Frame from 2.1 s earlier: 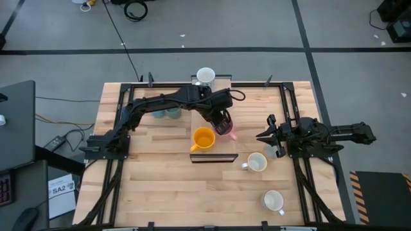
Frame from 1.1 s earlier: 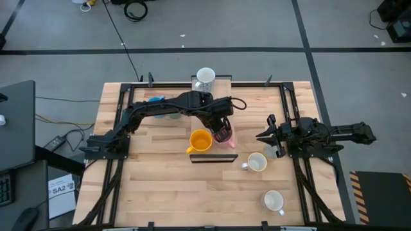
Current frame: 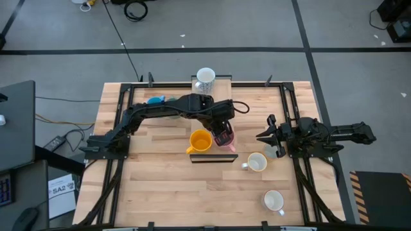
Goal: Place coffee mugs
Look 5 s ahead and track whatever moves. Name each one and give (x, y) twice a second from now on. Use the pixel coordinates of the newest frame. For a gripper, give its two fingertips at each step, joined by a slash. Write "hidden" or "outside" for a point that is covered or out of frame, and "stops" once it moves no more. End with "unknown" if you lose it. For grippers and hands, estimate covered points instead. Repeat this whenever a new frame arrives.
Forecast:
robot's left gripper: (221, 130)/(222, 131) (221, 129)/(223, 133) (221, 128)/(224, 134) (220, 119)/(223, 125) (189, 120)/(190, 129) (184, 123)/(185, 132) (171, 126)/(172, 134) (173, 138)/(174, 145) stops
robot's right gripper: (257, 139)/(256, 136) (257, 139)/(256, 136) (257, 139)/(256, 136) (257, 139)/(256, 136) (257, 139)/(256, 136) (258, 137)/(257, 135) (261, 134)/(260, 132) (263, 126)/(263, 124) (263, 128)/(262, 126) (267, 134)/(267, 132) (265, 139)/(265, 136)

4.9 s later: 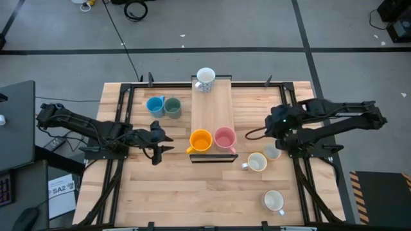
yellow patterned mug: (272, 151) (272, 151) (272, 151) (272, 151) (272, 151) (272, 151) (272, 150) (272, 149) (272, 148) (271, 141) (267, 133)
robot's right gripper: (265, 138)/(265, 135) (266, 143)/(265, 141) (265, 143)/(264, 139) (267, 145)/(265, 140) (266, 144)/(265, 139) (269, 150)/(267, 145) (269, 150)/(266, 145) (270, 148)/(269, 147) (270, 143)/(270, 142) (273, 136)/(273, 135) (266, 129)/(267, 128)

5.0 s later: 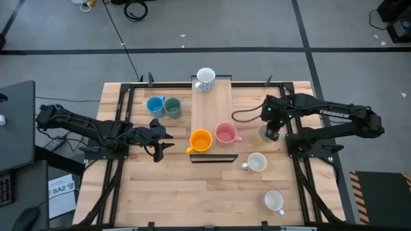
yellow patterned mug: (267, 133) (263, 123) (263, 121) (263, 121) (263, 121) (263, 121) (263, 121) (263, 121) (262, 120) (259, 118) (252, 107)
robot's right gripper: (266, 129)/(267, 128) (269, 119)/(270, 118) (267, 117)/(269, 116) (266, 117)/(271, 115) (273, 117)/(278, 114) (273, 126)/(276, 122) (270, 126)/(274, 122) (269, 126)/(272, 122) (268, 128)/(271, 124) (266, 126)/(268, 124) (259, 115)/(261, 113)

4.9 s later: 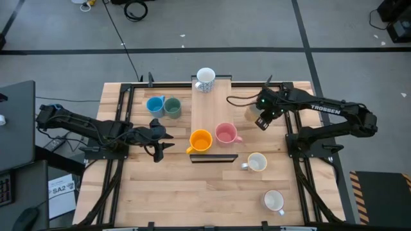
yellow patterned mug: (254, 112) (243, 87) (231, 72) (225, 76) (226, 78) (226, 81) stops
robot's right gripper: (261, 118)/(263, 116) (251, 95)/(253, 93) (239, 81)/(240, 78) (233, 84)/(235, 82) (235, 86)/(237, 84) (233, 89)/(235, 87) stops

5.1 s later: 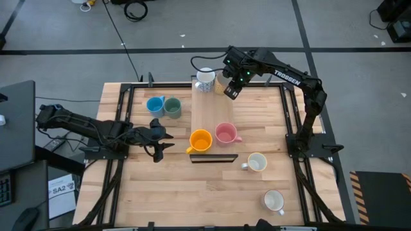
robot's left gripper: (174, 138)/(175, 144) (174, 138)/(175, 144) (174, 138)/(175, 144) (174, 138)/(175, 144) (174, 138)/(175, 144) (178, 134)/(179, 140) (165, 104)/(168, 109) (145, 90)/(150, 93) (148, 96)/(153, 99) stops
robot's right gripper: (231, 91)/(233, 88) (229, 90)/(231, 87) (226, 88)/(229, 84) (228, 87)/(232, 81) (234, 82)/(238, 76) (246, 94)/(250, 87) (249, 107)/(253, 100) stops

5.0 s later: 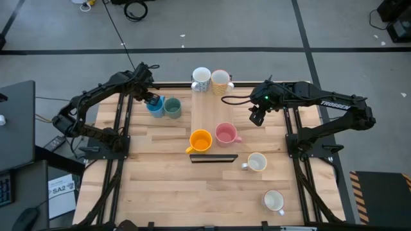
blue mug: (156, 107) (156, 107) (155, 107) (151, 112) (146, 122) (150, 136) (153, 150) (156, 160) (158, 166) stops
robot's left gripper: (145, 98)/(151, 101) (146, 101)/(151, 103) (148, 103)/(149, 104) (143, 108)/(144, 108) (140, 116)/(141, 117) (150, 131)/(150, 132) (160, 141)/(159, 142) (163, 156)/(162, 157) (166, 159)/(164, 160) (168, 156)/(163, 161) (172, 155)/(168, 161)

